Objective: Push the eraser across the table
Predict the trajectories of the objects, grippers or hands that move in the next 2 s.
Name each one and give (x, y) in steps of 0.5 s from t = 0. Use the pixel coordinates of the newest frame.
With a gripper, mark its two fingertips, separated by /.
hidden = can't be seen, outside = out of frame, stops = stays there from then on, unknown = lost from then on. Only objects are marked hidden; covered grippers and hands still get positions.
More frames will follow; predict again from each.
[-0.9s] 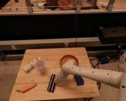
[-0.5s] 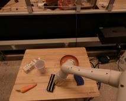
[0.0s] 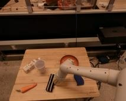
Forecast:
black eraser with white stripes: (50, 83) (50, 83) (49, 83) (48, 83) (48, 83)
robot's right gripper: (55, 83)/(54, 83) (54, 83)/(54, 83) (54, 83)/(53, 83) (53, 83)/(52, 83) (52, 83)/(51, 83)

